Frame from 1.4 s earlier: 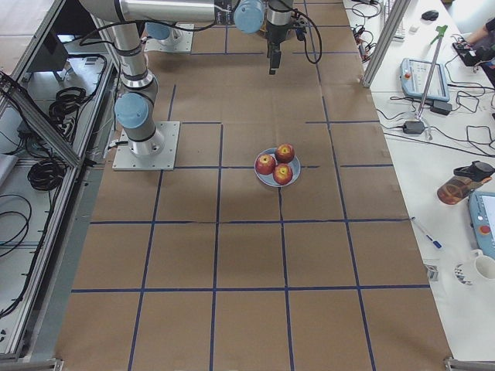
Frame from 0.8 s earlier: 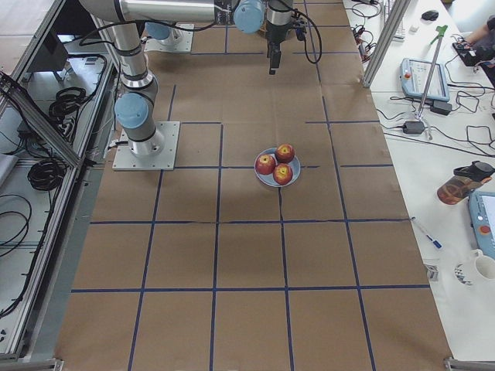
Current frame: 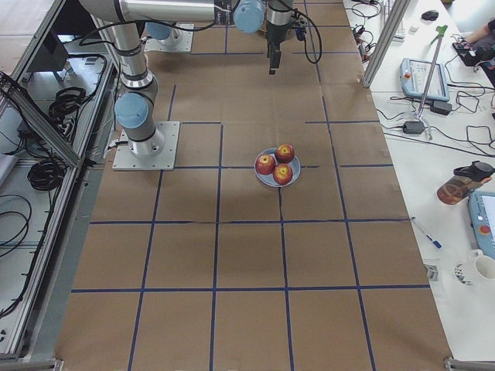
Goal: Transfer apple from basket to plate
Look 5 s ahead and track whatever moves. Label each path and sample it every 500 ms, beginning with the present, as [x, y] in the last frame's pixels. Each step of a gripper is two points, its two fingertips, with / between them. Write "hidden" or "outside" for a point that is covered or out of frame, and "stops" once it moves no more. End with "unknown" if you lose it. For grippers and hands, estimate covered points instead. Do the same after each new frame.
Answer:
robot's left gripper: outside outside outside/[275, 5] [283, 10]/[281, 19] [280, 17]/[278, 26] [277, 20]/[276, 29] [279, 21]/[278, 26] [281, 22]/[281, 27] [280, 50]/[281, 56] [282, 70]/[283, 76] [279, 75]/[280, 81]

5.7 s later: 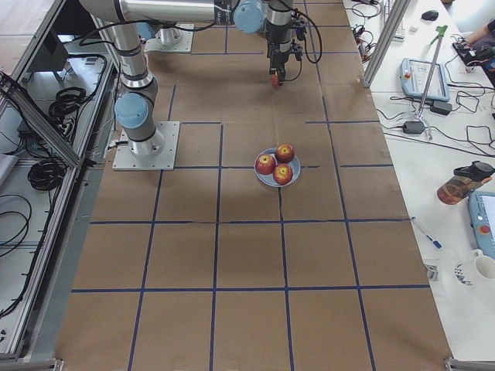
robot's left gripper: [278, 74]/[280, 84] [281, 60]/[284, 72] [283, 15]/[283, 26] outside outside outside outside outside outside outside outside
robot's right gripper: [270, 59]/[272, 74] [270, 58]/[272, 73] [272, 57]/[274, 72] [280, 49]/[281, 64] [284, 40]/[285, 52] [285, 45]/[285, 57] [283, 57]/[284, 69] [279, 71]/[280, 83] [277, 76]/[278, 87] [281, 76]/[282, 83] [290, 68]/[290, 75]

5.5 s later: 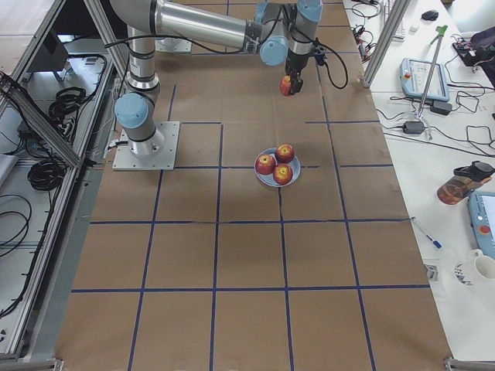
red-yellow apple: [288, 86] [285, 108] [283, 131] [281, 153] stops
robot's right gripper: [288, 87]/[291, 96] [279, 125]/[284, 135] [284, 144]/[289, 153] [280, 152]/[284, 162] [275, 155]/[280, 165] [279, 147]/[288, 164] [288, 131]/[298, 148] [285, 95]/[292, 112] [270, 62]/[275, 78] [260, 55]/[264, 70] [260, 55]/[263, 70]

